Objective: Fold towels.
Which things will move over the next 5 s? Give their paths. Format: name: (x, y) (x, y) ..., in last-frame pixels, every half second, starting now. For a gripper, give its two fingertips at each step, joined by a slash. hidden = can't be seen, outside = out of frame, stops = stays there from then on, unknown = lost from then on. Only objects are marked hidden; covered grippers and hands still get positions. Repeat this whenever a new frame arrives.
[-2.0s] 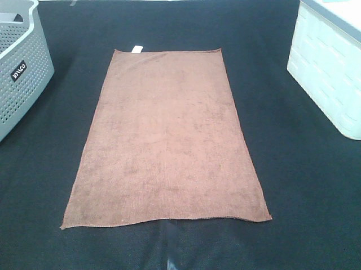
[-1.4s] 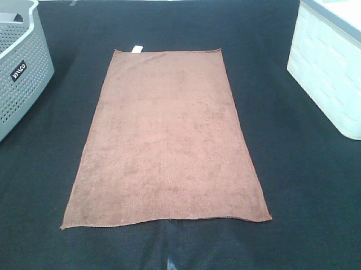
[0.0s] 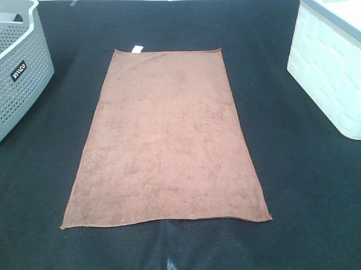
left gripper: outside outside outside outside outside outside (34, 160)/(0, 183) (68, 171)/(31, 192) (87, 177)/(55, 196) (106, 177)/(76, 195) (98, 184)/(84, 194)
right gripper: outside outside outside outside outside outside (333, 181)/(360, 194) (287, 179)/(324, 190) (262, 179)/(290, 194) (237, 185)/(263, 199) (246, 189)/(259, 198)

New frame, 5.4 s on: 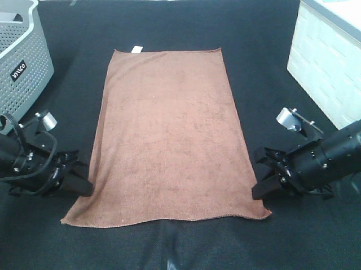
brown towel: (169, 142) (167, 161) (166, 180) (169, 144) (170, 116) (168, 101) (169, 93) (169, 98) stops
left gripper: (92, 190)/(90, 194) (68, 213)/(65, 218) (55, 229)/(52, 236) (79, 158)/(76, 163) (97, 96)/(94, 99) (106, 59)/(104, 62) (113, 51)/(110, 55) (119, 57)/(109, 62) (129, 62)/(99, 69) (119, 80)/(87, 91) (104, 82)/(69, 92)
right gripper: (253, 193)/(256, 197) (271, 220)/(275, 225) (280, 253)/(284, 260) (267, 160)/(270, 165) (252, 90)/(255, 93) (237, 62)/(240, 65) (231, 55)/(234, 59) (228, 63)/(237, 66) (221, 66)/(249, 70) (222, 79)/(251, 89) (230, 89)/(259, 102)

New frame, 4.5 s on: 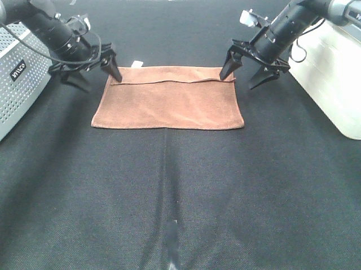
brown towel: (169, 98) (169, 98) (169, 98) (169, 98) (169, 98) (170, 98) (169, 101) (165, 117) (164, 120) (162, 104) (161, 102)
left gripper: (120, 80)/(89, 91) (105, 82)/(71, 92) (104, 96)/(71, 106) (113, 101)/(81, 112) (121, 107)/(91, 117) (113, 115)/(101, 117) (104, 123)/(100, 124) (86, 137)/(83, 139) (79, 130)/(75, 132) (80, 97)/(77, 98) (90, 89)/(86, 91)
right gripper: (221, 78)/(250, 88) (229, 89)/(259, 101) (228, 102)/(257, 112) (227, 110)/(255, 119) (227, 111)/(252, 119) (222, 114)/(240, 116) (230, 118)/(235, 117) (242, 134)/(246, 134) (245, 133)/(249, 134) (238, 102)/(242, 103) (230, 97)/(234, 97)

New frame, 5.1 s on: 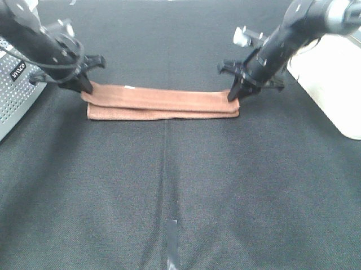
brown towel: (161, 103) (163, 106) (163, 106) (164, 106) (157, 105) (142, 99) (149, 98) (162, 100) (174, 102) stops
left gripper: (91, 90)/(88, 92) (107, 93)/(76, 101) (109, 102)/(83, 111) (106, 106)/(91, 110) (96, 101)/(89, 102) (81, 75)/(76, 77) (115, 64)/(104, 71) (161, 59)/(141, 72) (206, 55)/(178, 73) (175, 45)/(148, 64) (143, 35)/(119, 55)
right gripper: (229, 99)/(234, 99) (217, 96)/(247, 102) (217, 96)/(247, 102) (217, 97)/(247, 104) (217, 99)/(248, 106) (216, 101)/(248, 108) (217, 93)/(249, 101) (218, 83)/(250, 92) (219, 73)/(252, 83) (203, 75)/(231, 90) (186, 78)/(210, 97)

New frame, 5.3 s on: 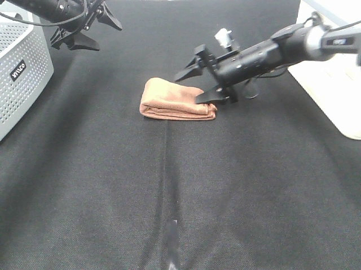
right gripper: (175, 79)/(196, 101) (201, 56)/(229, 75) (227, 33)/(261, 48) (279, 24)/(324, 31) outside outside outside outside outside outside outside

